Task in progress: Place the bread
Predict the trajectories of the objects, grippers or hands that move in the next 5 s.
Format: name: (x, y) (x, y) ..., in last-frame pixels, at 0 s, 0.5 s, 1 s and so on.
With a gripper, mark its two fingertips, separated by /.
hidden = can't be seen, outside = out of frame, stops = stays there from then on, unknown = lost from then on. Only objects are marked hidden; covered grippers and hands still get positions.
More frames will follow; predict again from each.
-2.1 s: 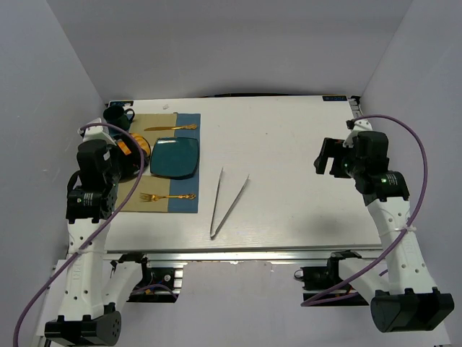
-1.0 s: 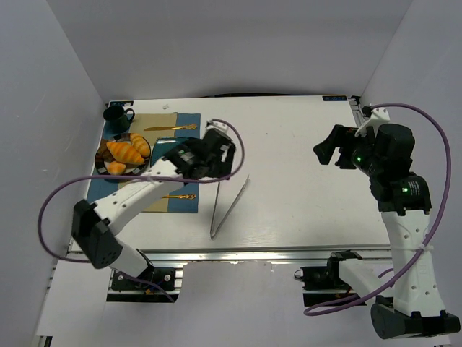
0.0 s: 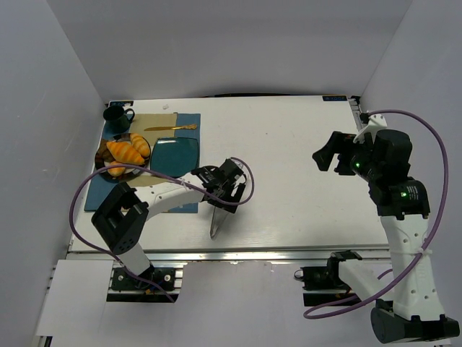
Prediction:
metal tongs: (227, 202) (227, 202) (225, 202) (224, 202) (233, 165) (199, 144) (150, 139) (133, 143) (130, 149) (130, 154) (131, 154)
robot's left gripper: (211, 199)/(231, 208) (211, 203)/(231, 210) (211, 209)/(227, 215) (216, 211)/(226, 214) (228, 181)/(238, 183) (202, 159)/(212, 157) (150, 151)/(159, 144) (126, 157)/(135, 148) (131, 163)/(141, 153) (134, 166)/(143, 156) (132, 168)/(140, 159)
robot's right gripper: (314, 154)/(338, 155) (314, 156)/(338, 157) (313, 159)/(337, 160) (314, 159)/(337, 160) (314, 159)/(338, 160) (316, 155)/(339, 157) (313, 157)/(336, 159) (307, 157)/(329, 158) stops

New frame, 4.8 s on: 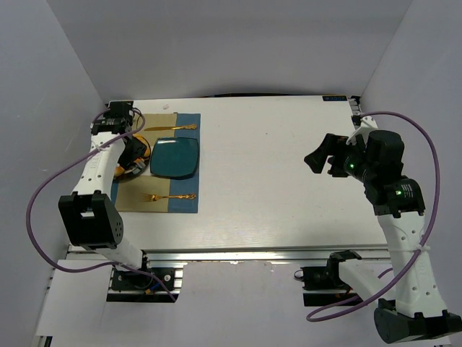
metal tongs: (131, 155) (131, 154) (129, 152) (127, 148) (138, 147) (158, 151) (166, 157) (164, 157) (168, 147) (213, 159) (229, 185)
large golden croissant: (126, 153) (126, 152) (124, 148) (126, 143) (143, 141) (168, 147) (174, 156) stops
robot's left gripper: (131, 167)/(140, 158) (133, 166)/(139, 160) (133, 164)/(137, 159) (130, 158)/(134, 152) (148, 156)/(152, 151) (173, 162)/(178, 157) (168, 173)/(176, 165) (164, 173)/(174, 164) (166, 160)/(175, 152) (214, 166)/(224, 165) (225, 192)/(235, 194)
robot's right gripper: (306, 157)/(328, 159) (306, 156)/(328, 158) (305, 157)/(328, 158) (305, 158)/(327, 159) (304, 160)/(325, 161) (305, 160)/(327, 161) (306, 159)/(328, 161) (306, 160)/(328, 162) (306, 161)/(327, 163) (313, 155)/(336, 159) (315, 155)/(339, 159)

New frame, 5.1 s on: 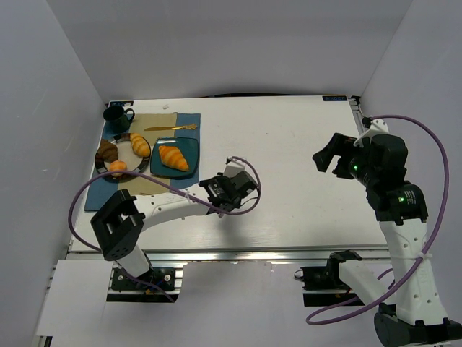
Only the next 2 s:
metal tongs: (230, 189) (227, 200) stops
robot's left gripper: (223, 195)/(233, 197) (218, 204)/(231, 207) (209, 207)/(231, 210) (182, 152)/(210, 145) (128, 149)/(155, 133)
robot's right gripper: (315, 155)/(339, 159) (315, 157)/(339, 161) (314, 159)/(338, 163) (312, 153)/(335, 159) (304, 148)/(326, 153)

